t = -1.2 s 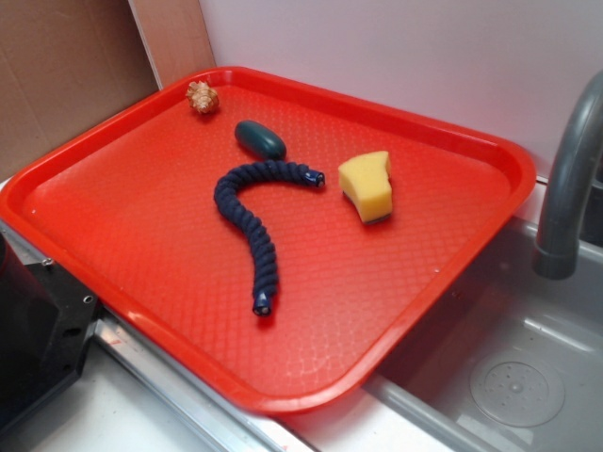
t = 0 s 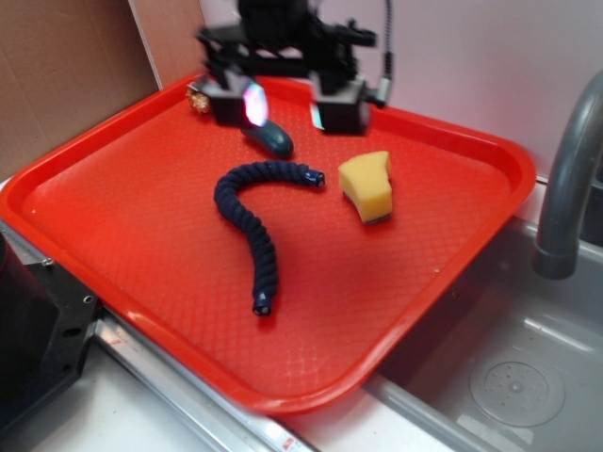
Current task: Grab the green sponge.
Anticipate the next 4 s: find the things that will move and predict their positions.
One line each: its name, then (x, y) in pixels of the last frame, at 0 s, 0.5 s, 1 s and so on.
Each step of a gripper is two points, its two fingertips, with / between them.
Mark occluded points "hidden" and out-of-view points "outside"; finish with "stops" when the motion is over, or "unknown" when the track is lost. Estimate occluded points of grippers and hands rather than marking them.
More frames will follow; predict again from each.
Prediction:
yellow sponge with green pad: (367, 186) (367, 186) hidden hidden (367, 173) (364, 172) (358, 171) (296, 151) (132, 78)
black robot gripper: (245, 121)/(333, 127) (260, 136)/(346, 142) (271, 191)/(358, 202) (285, 203)/(369, 217) (294, 155)/(378, 161) (302, 137)/(383, 137) (314, 162)/(388, 165) (271, 142)/(330, 155) (121, 56)/(168, 79)

